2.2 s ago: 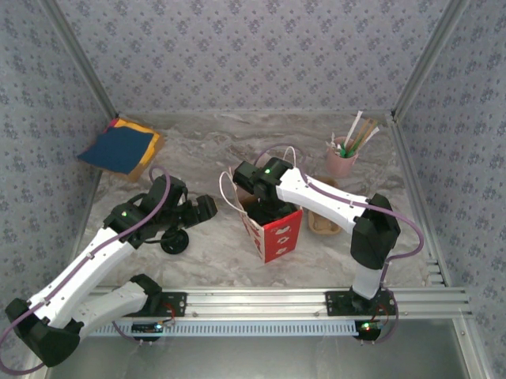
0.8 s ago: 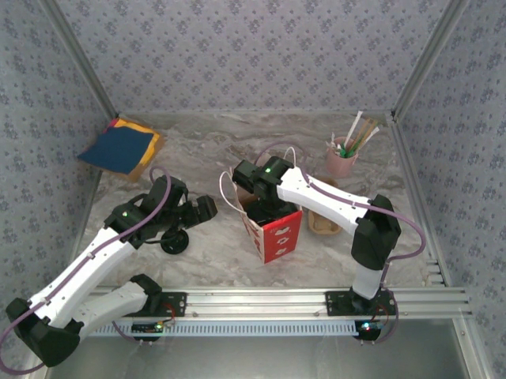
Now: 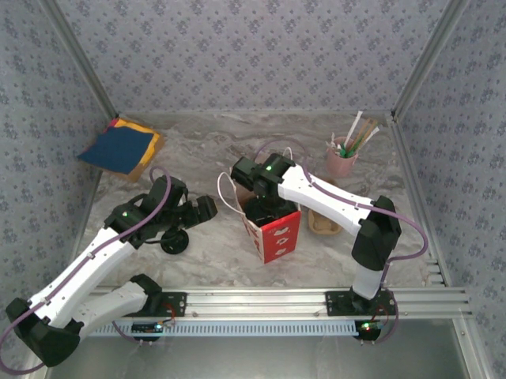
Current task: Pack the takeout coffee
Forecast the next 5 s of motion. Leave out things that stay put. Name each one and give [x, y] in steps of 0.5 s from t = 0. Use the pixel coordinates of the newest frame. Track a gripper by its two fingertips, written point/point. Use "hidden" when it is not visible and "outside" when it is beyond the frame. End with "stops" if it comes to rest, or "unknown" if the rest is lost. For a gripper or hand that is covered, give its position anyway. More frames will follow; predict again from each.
robot's left gripper: [186, 221]/[212, 210] [186, 221]/[212, 210] [186, 221]/[212, 210] [185, 221]/[212, 210] [185, 221]/[212, 210] [185, 218]/[211, 207] [182, 213]/[209, 201] [180, 200]/[209, 190] [180, 175]/[211, 167] [190, 155]/[222, 152] [190, 149]/[222, 148]
robot's right gripper: [257, 223]/[283, 216] [256, 221]/[282, 214] [255, 216]/[282, 209] [255, 214]/[281, 207] [255, 209]/[282, 202] [256, 200]/[284, 195] [265, 182]/[293, 178] [313, 164]/[348, 168] [350, 162]/[379, 179] [350, 158]/[371, 168] [349, 149]/[364, 156]

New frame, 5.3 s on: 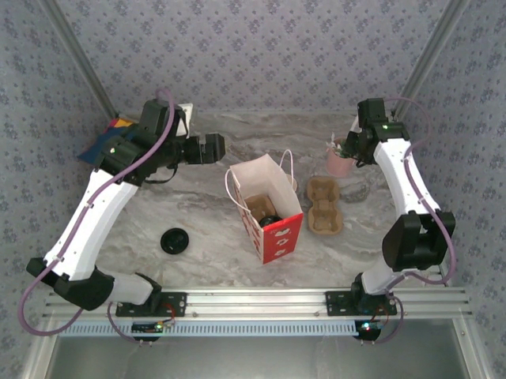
green wrapped straw: hidden hidden [349, 150] [348, 143] [337, 122] [308, 126] [279, 158] [280, 171] [270, 176] [260, 180] [253, 183]
robot's left gripper: [188, 148]/[220, 146] [188, 148]/[219, 146] [186, 150]/[218, 147] [184, 149]/[216, 146] [191, 154]/[222, 152] [191, 159]/[222, 160] [185, 166]/[216, 165] [184, 166]/[215, 166] [184, 168]/[216, 167] [183, 170]/[214, 170] [181, 173]/[212, 172]
robot's right gripper: [350, 152]/[361, 156] [355, 152]/[356, 152] [357, 150]/[357, 150] [369, 139]/[369, 139] [374, 132]/[374, 132] [332, 133]/[332, 133] [297, 166]/[297, 166] [299, 174]/[299, 174] [282, 174]/[282, 174] [270, 174]/[270, 174] [255, 177]/[257, 175]

